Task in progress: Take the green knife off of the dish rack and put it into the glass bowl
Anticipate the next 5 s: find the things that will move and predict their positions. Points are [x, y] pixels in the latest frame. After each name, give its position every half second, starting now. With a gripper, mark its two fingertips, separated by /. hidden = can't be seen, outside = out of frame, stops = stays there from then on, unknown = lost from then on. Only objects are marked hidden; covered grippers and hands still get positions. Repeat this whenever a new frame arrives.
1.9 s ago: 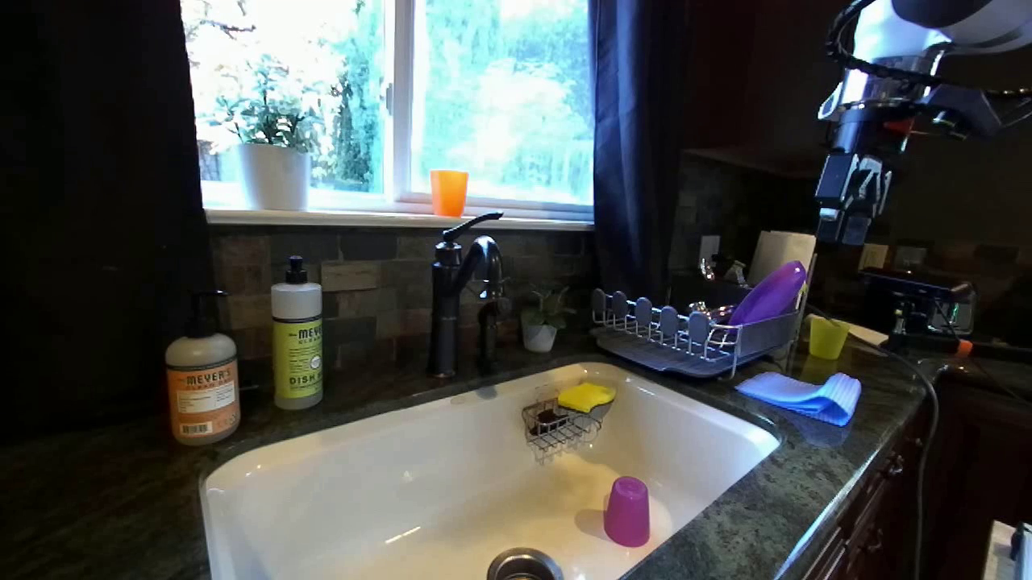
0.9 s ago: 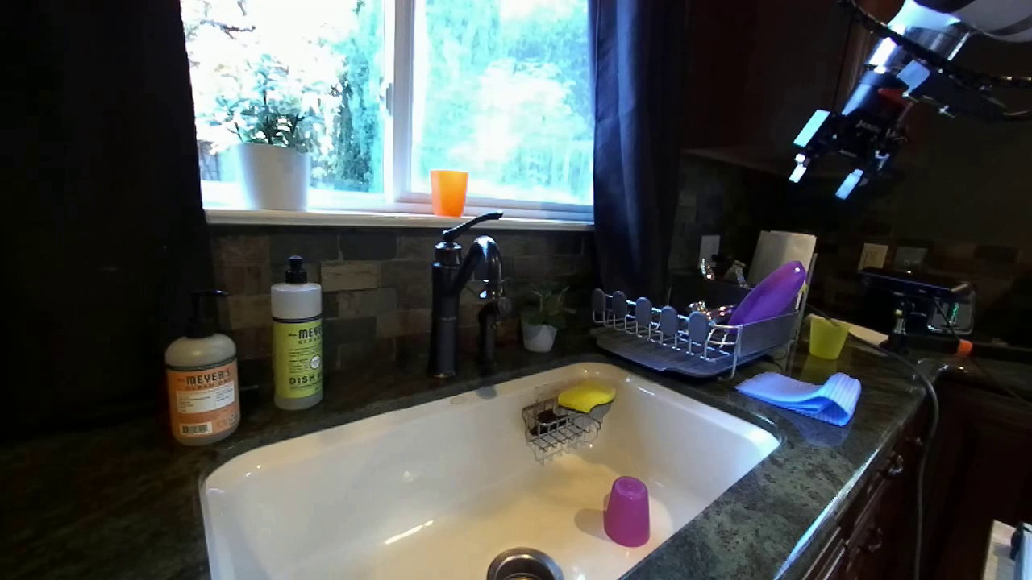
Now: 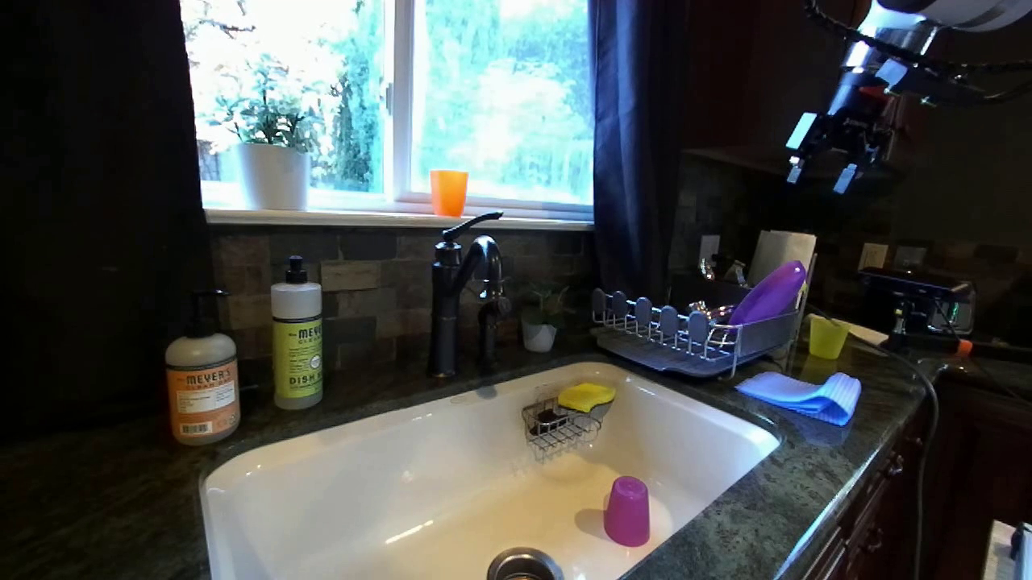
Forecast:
gripper: [837, 194]/[793, 185] [886, 185]/[841, 178] [885, 185]/[842, 176] [882, 186]/[850, 179] [867, 185]/[834, 181] [851, 195]/[819, 194] [834, 251]/[806, 252] [822, 273]/[797, 275] [819, 281]/[799, 284] [809, 289]/[795, 291] [799, 291]/[794, 292]

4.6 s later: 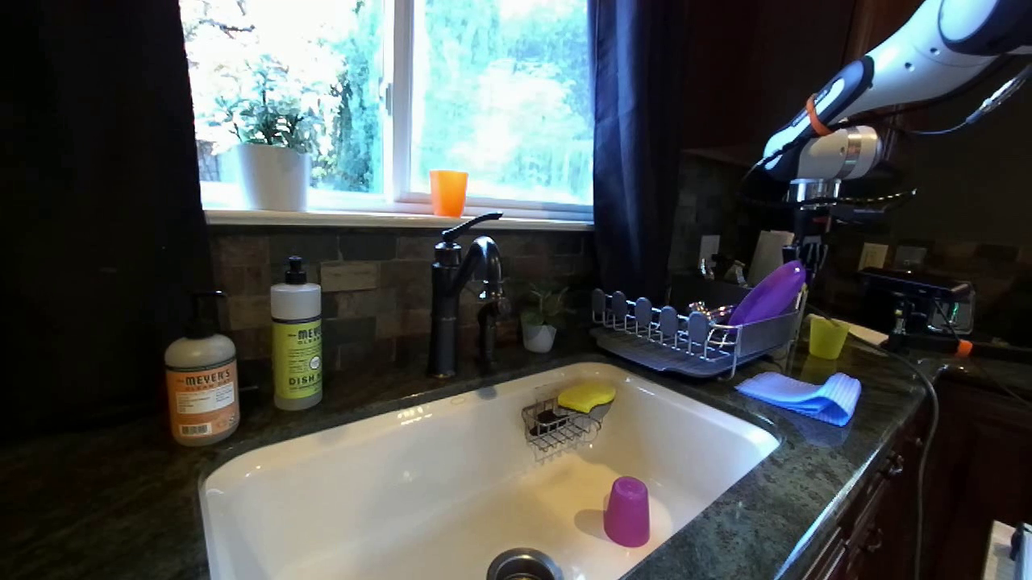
green plastic knife: hidden hidden [780, 263] [777, 207] [763, 224] [741, 235] [689, 253] [659, 270] [632, 260] [576, 231] [486, 226]
gripper: [806, 290]/[795, 292] [796, 291]/[793, 292] [804, 243]/[802, 243] [808, 184]/[807, 183] [785, 212]/[784, 211] [780, 213]/[779, 211] [713, 229]/[713, 228] [685, 248]/[686, 247] [660, 237]/[661, 236] [615, 199]/[619, 199] [533, 176]/[539, 179]

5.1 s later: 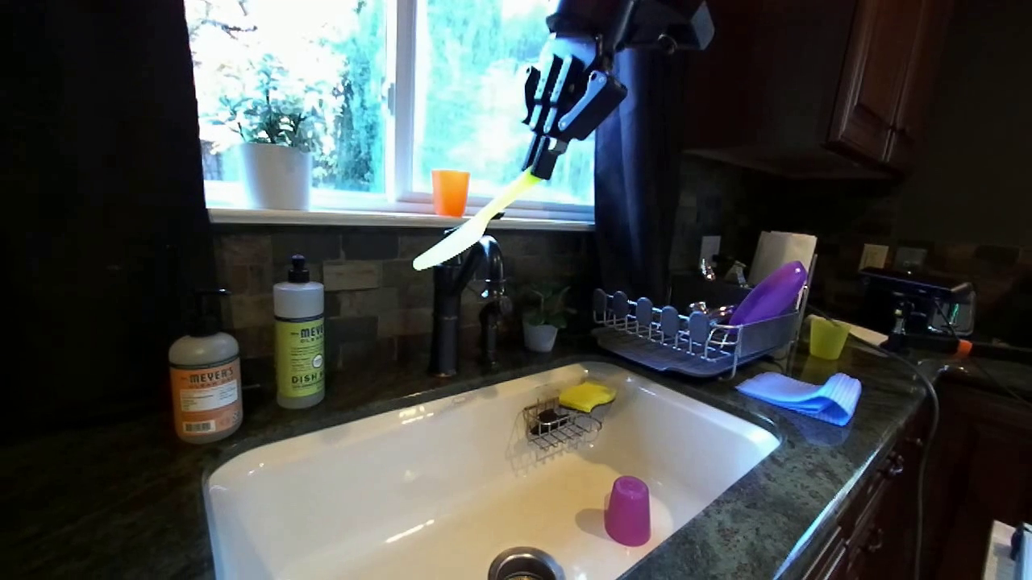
green plastic knife: [474, 226] [439, 277] [380, 335] [314, 381] [304, 428] [250, 479] [171, 475] [113, 490] [47, 494] [49, 520] [89, 557]
gripper: [531, 177]/[537, 179] [524, 187]/[530, 189] [427, 270]/[436, 273] [361, 297]/[371, 299] [351, 339]/[362, 340] [267, 404]/[282, 404] [200, 349]/[216, 350] [141, 410]/[158, 410] [61, 420]/[82, 420] [61, 472]/[84, 470] [90, 523]/[113, 519]

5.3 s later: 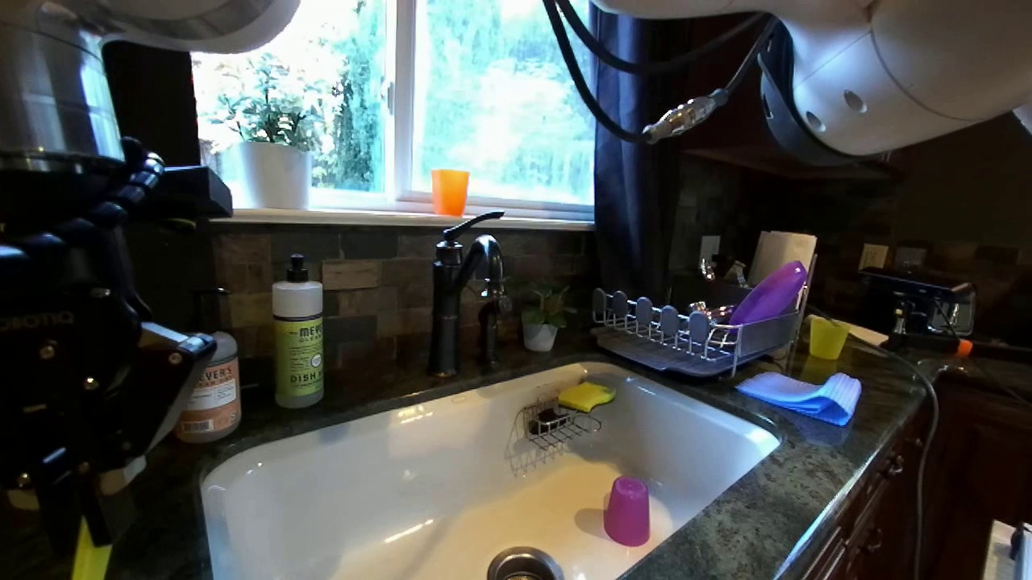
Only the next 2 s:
green plastic knife: [89, 564] hidden hidden hidden [472, 575]
gripper: [88, 541]/[111, 535] [44, 576]/[141, 551] outside/[173, 510] outside/[174, 448] outside/[168, 455]

